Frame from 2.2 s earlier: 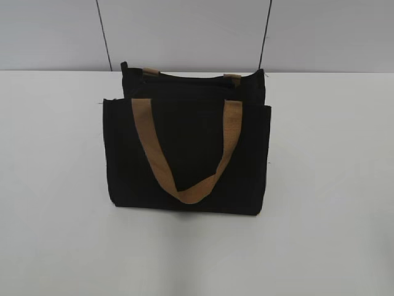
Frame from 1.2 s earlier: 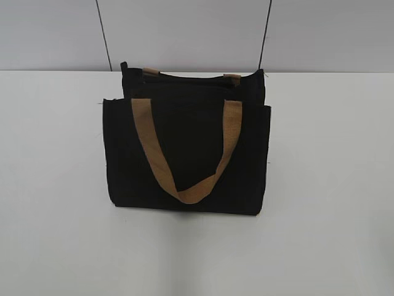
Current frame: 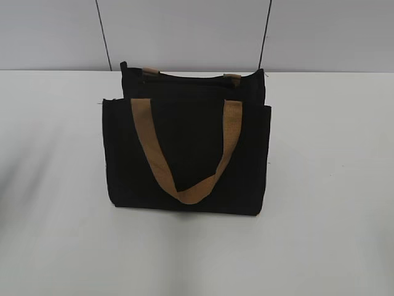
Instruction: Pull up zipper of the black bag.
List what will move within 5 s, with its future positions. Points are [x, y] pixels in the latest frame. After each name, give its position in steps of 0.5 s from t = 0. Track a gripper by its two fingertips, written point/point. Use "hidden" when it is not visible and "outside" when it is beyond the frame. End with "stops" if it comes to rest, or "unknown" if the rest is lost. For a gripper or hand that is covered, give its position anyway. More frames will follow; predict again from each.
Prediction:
metal zipper pull with ring: hidden hidden hidden hidden hidden hidden hidden [112, 80] [116, 80] [121, 81] [122, 81]
robot's left gripper: outside [50, 101]/[64, 108] [99, 136]/[104, 147] [124, 139]/[128, 151] [146, 143]/[147, 146] [129, 147]/[129, 148] [105, 106]/[106, 106] [84, 70]/[85, 71] stops
robot's right gripper: outside outside outside outside outside outside outside outside outside [373, 79]/outside [175, 67]/[202, 60]

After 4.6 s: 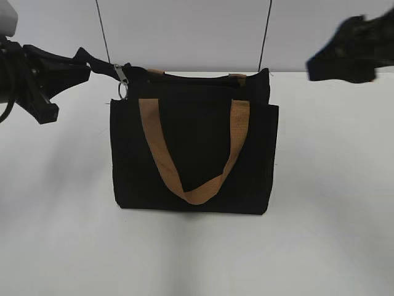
metal zipper pull with ring: [122, 81] [122, 81] [120, 83] [121, 83] [125, 77] [130, 74] [144, 80] [189, 80] [233, 79] [245, 79] [243, 83]
robot's left gripper: [85, 70]/[86, 71] [85, 70]/[86, 71] [85, 70]/[86, 71] [85, 70]/[86, 71] [82, 73]/[82, 74] [72, 73]/[73, 74] [58, 68]/[59, 69] [59, 68]/[60, 69] [59, 69]/[60, 69] [60, 70]/[61, 71] [39, 75]/[65, 94]
robot's right gripper: [328, 72]/[371, 61] [151, 68]/[174, 63] [120, 90]/[139, 87] [126, 93]/[126, 93] [130, 72]/[130, 72] [148, 81]/[148, 81] [164, 83]/[164, 83] [211, 93]/[211, 93] [257, 84]/[257, 84] [270, 75]/[270, 75] [246, 91]/[273, 72]

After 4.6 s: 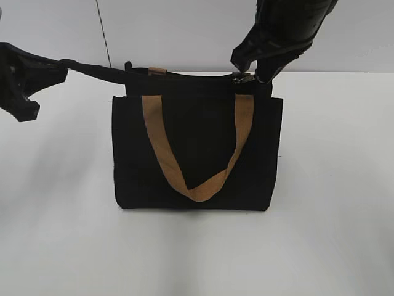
metal zipper pull with ring: [246, 79] [243, 84] [240, 88] stops
robot's left gripper: [60, 70]/[61, 71] [41, 78]/[67, 97] [72, 114]/[98, 128] [33, 148]/[61, 173] outside stops
robot's right gripper: [269, 76]/[269, 76] [246, 88]/[276, 67] [271, 63]/[306, 39] [372, 146]/outside outside stops

